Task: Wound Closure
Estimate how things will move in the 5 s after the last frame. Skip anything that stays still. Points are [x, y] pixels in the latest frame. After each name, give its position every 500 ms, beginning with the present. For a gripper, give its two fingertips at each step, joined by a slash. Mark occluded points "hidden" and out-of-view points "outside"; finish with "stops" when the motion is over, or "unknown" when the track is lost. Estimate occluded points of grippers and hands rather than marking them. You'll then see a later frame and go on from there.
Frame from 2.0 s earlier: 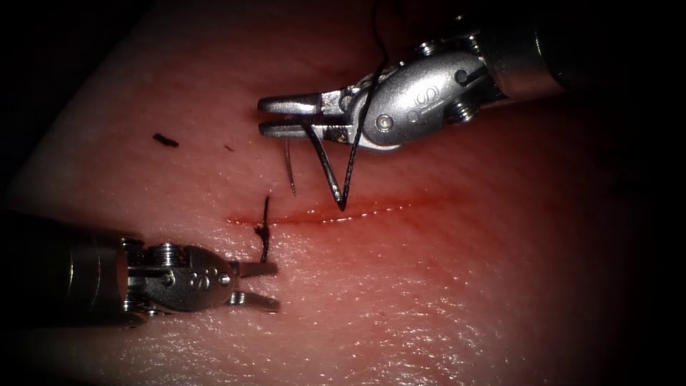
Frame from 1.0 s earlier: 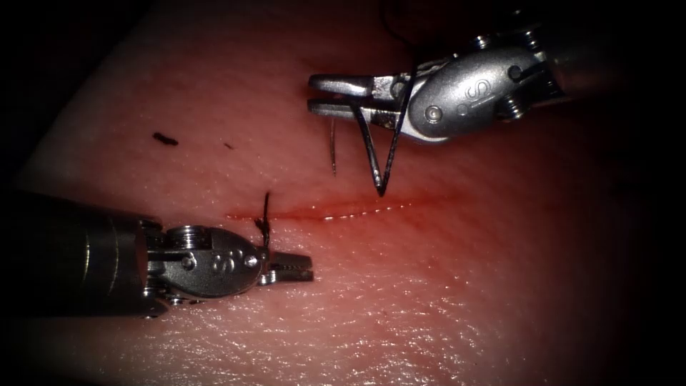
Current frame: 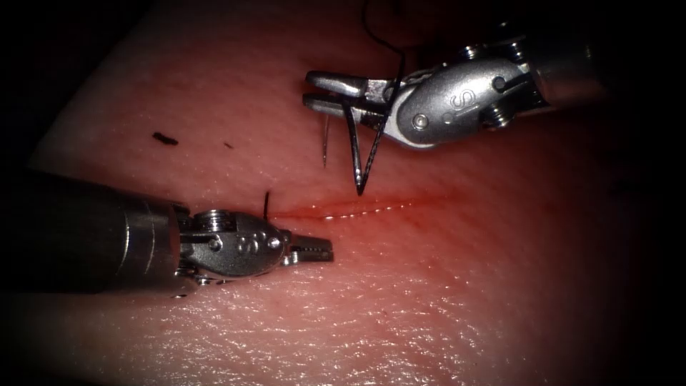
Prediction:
curved metal suture needle: [344, 140] [344, 150] [341, 145] [337, 149] [333, 192] [319, 222] [322, 226] [324, 230] [328, 232] [332, 230] [337, 228]
black suture thread: [383, 83] [379, 89] [378, 86] [374, 88] [373, 116] [360, 131] [363, 133] [365, 136] [368, 137] [371, 135] [375, 134]
left gripper: [331, 244]/[332, 256] [333, 251]/[334, 263] [331, 252]/[332, 264] [329, 253]/[330, 266] [323, 254]/[324, 268] [320, 254]/[322, 268] [316, 262]/[317, 275] [311, 269]/[313, 282] [312, 270]/[313, 283] [321, 262]/[322, 275] [330, 254]/[330, 266]
right gripper: [307, 77]/[303, 100] [309, 90]/[305, 112] [307, 84]/[303, 106] [302, 86]/[298, 108] [300, 132]/[296, 153] [288, 170]/[283, 191] [294, 176]/[288, 197] [301, 181]/[293, 202] [306, 185]/[298, 206] [309, 188]/[303, 207] [313, 190]/[309, 209]

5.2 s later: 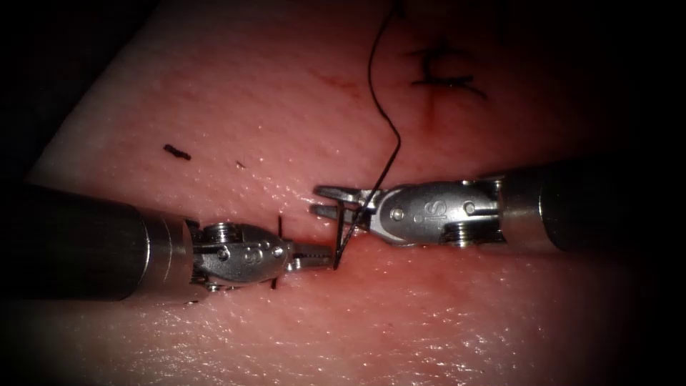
curved metal suture needle: [339, 227] [348, 220] [350, 177] [341, 178] [331, 179] [324, 184] [319, 192] [316, 201] [311, 218] [313, 223] [317, 225]
black suture thread: [376, 133] [381, 127] [386, 106] [379, 102] [372, 98] [371, 94] [373, 89] [368, 80] [363, 83] [369, 88] [377, 92]
left gripper: [333, 251]/[333, 263] [343, 265]/[343, 277] [338, 268]/[338, 279] [333, 271]/[333, 282] [328, 273]/[328, 285] [322, 276]/[322, 288] [315, 279]/[315, 292] [310, 285]/[310, 297] [309, 285]/[308, 298] [311, 282]/[310, 296] [314, 280]/[313, 293]
right gripper: [314, 191]/[311, 209] [323, 176]/[320, 196] [326, 129]/[325, 150] [318, 135]/[316, 155] [310, 142]/[307, 160] [304, 149]/[301, 165] [300, 156]/[297, 170] [293, 162]/[293, 174] [286, 195]/[287, 205] [295, 191]/[295, 212] [308, 176]/[307, 211]

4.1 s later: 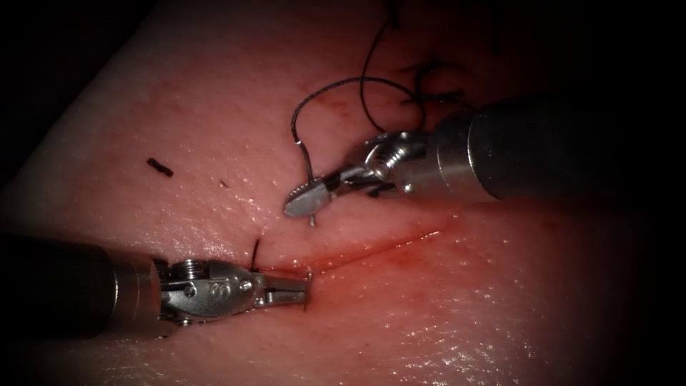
curved metal suture needle: [310, 222] [314, 224] [317, 226] [320, 225] [317, 216] [312, 236] [313, 266] [330, 243] [332, 238] [335, 233] [337, 229]
black suture thread: [362, 85] [371, 89] [379, 93] [385, 95] [381, 85] [375, 101] [376, 117] [389, 114] [389, 111] stops
left gripper: [309, 284]/[308, 298] [311, 282]/[311, 295] [314, 280]/[314, 293] [316, 278]/[316, 291] [316, 279]/[316, 292] [316, 280]/[316, 295] [315, 281]/[315, 295] [297, 295]/[297, 314] [324, 288]/[325, 309] [351, 280]/[354, 303] [374, 273]/[376, 298]
right gripper: [285, 203]/[286, 212] [298, 188]/[298, 212] [310, 174]/[309, 211] [317, 158]/[315, 202] [300, 138]/[299, 159] [290, 165]/[287, 179] [296, 203]/[293, 214] [357, 188]/[349, 229] [379, 205]/[372, 250] [401, 223]/[395, 270] [416, 238]/[413, 289]

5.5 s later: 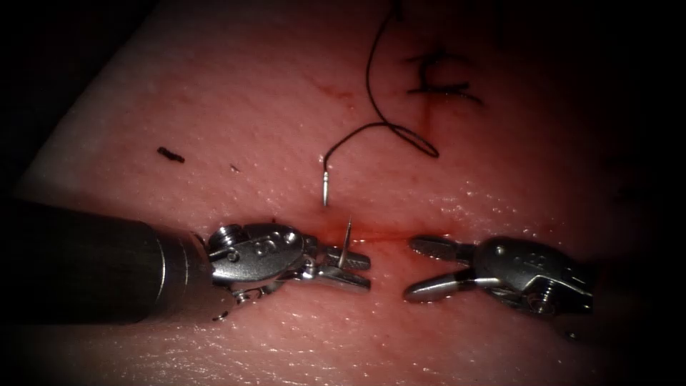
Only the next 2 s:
curved metal suture needle: [334, 226] [308, 248] [268, 219] [210, 104] [177, 27]
black suture thread: [383, 113] [371, 107] [348, 109] [321, 113] [316, 107]
left gripper: [370, 263]/[370, 285] [339, 289]/[334, 313] [300, 268]/[294, 299] [253, 136]/[252, 177] [226, 18]/[230, 61]
right gripper: [409, 243]/[404, 295] [395, 240]/[389, 292] [383, 238]/[376, 289] [378, 238]/[371, 288] [375, 236]/[369, 286]

